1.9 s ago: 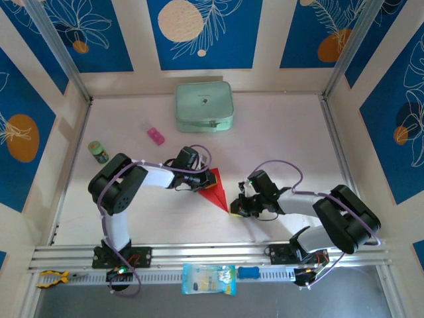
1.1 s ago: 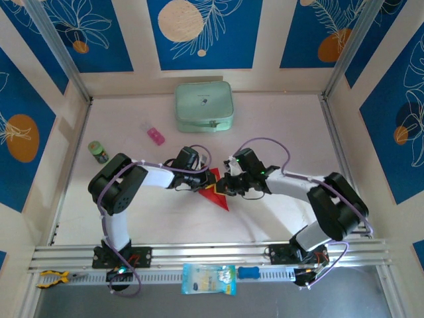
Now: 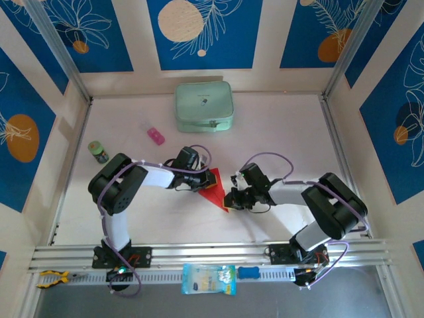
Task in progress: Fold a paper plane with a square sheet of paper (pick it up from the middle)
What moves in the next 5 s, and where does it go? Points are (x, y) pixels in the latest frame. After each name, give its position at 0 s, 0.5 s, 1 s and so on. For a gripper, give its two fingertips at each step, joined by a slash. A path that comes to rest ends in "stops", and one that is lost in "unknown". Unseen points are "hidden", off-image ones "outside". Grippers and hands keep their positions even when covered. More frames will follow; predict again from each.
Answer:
robot's left gripper: (215, 183)/(216, 183) (216, 183)/(216, 183) (216, 183)/(216, 183) (216, 183)/(216, 183) (216, 183)/(216, 183) (216, 183)/(216, 183) (216, 184)/(217, 183) (218, 186)/(218, 186) (218, 188)/(218, 188) (214, 183)/(214, 183) (206, 173)/(206, 173)
robot's right gripper: (224, 205)/(225, 205) (230, 211)/(231, 211) (228, 203)/(228, 203) (225, 211)/(226, 211) (228, 207)/(229, 207) (216, 195)/(216, 195) (218, 198)/(218, 198) stops

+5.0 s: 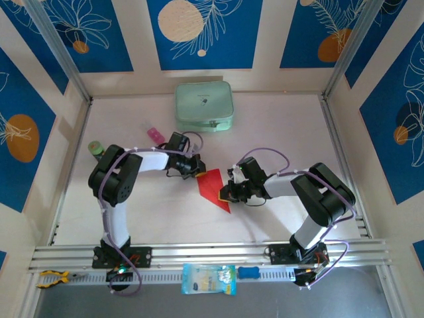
robot's left gripper: (205, 172)/(206, 172) (201, 168)/(201, 168) (207, 165)/(207, 165) (215, 182)/(215, 182) stops
robot's right gripper: (220, 198)/(220, 198) (221, 198)/(221, 198) (221, 199)/(221, 199) (222, 199)/(222, 199) (218, 193)/(218, 193) (220, 194)/(220, 194) (218, 194)/(218, 194) (230, 209)/(230, 209) (227, 203)/(228, 203) (233, 214)/(234, 214) (232, 206)/(237, 209)

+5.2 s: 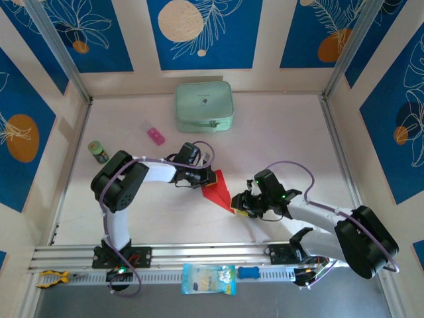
red folded paper: (216, 189) (216, 189) (216, 189) (216, 189) (216, 189) (216, 189) (216, 189) (216, 189) (216, 189) (216, 188) (219, 181)
robot's left gripper: (216, 182)/(216, 182) (216, 182)/(216, 182) (216, 181)/(216, 181) (216, 181)/(216, 181) (216, 181)/(216, 181) (215, 181)/(216, 181) (215, 181)/(215, 181) (215, 181)/(215, 181) (215, 181)/(215, 181) (215, 181)/(216, 181) (210, 173)/(216, 170)
robot's right gripper: (231, 206)/(238, 210) (232, 209)/(238, 212) (232, 208)/(238, 212) (232, 207)/(238, 211) (231, 209)/(237, 212) (230, 209)/(235, 213) (230, 209)/(236, 212) (229, 208)/(234, 212) (228, 199)/(232, 202) (229, 199)/(231, 201) (232, 193)/(232, 193)

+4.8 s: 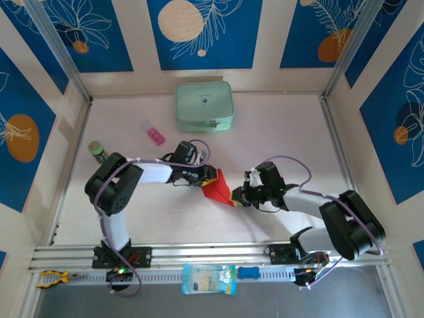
red folded paper: (216, 187) (224, 171) (233, 166) (221, 180) (215, 188) (216, 189) (217, 188) (218, 187) (220, 187) stops
robot's left gripper: (213, 180)/(217, 178) (198, 167)/(206, 164) (170, 166)/(181, 162) (159, 168)/(171, 162) (160, 169)/(171, 163) (168, 170)/(176, 166) (175, 172)/(181, 168) (187, 175)/(191, 172) (214, 174)/(217, 173) (215, 181)/(217, 180) (215, 181)/(217, 180)
robot's right gripper: (230, 198)/(231, 198) (236, 184)/(236, 184) (248, 179)/(249, 179) (227, 197)/(228, 196) (218, 194)/(225, 192) (216, 196)/(217, 197) (216, 198)/(218, 198) (217, 187)/(220, 190) (237, 184)/(240, 187) (234, 187)/(238, 191) (231, 187)/(235, 191)

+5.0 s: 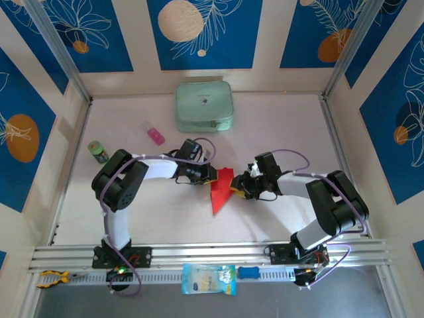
robot's left gripper: (215, 181)/(217, 180) (215, 181)/(217, 180) (215, 181)/(217, 180) (214, 182)/(217, 180) (209, 174)/(215, 173) (215, 194)/(223, 198) (215, 196)/(223, 201) (214, 197)/(219, 200) (214, 193)/(219, 197) stops
robot's right gripper: (231, 187)/(235, 191) (229, 180)/(233, 185) (227, 176)/(230, 180) (228, 179)/(229, 180) (234, 178)/(234, 178) stops

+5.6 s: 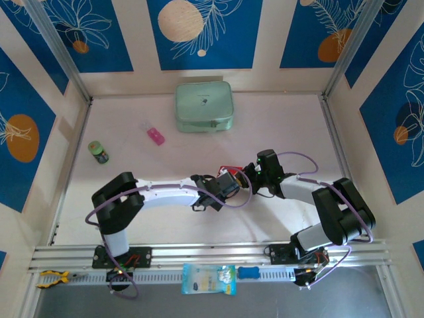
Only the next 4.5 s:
robot's left gripper: (214, 193)/(218, 197) (214, 193)/(218, 196) (215, 194)/(218, 196) (215, 195)/(217, 196) (217, 198)/(219, 199) (218, 199)/(219, 199) (221, 199)/(222, 199) stops
robot's right gripper: (235, 178)/(235, 178) (235, 178)/(235, 178) (235, 178)/(235, 178) (242, 173)/(246, 179) (252, 175)/(257, 183) (251, 176)/(255, 182) (244, 174)/(248, 178) (233, 184)/(236, 186) (227, 184)/(229, 186) (225, 183)/(227, 184)

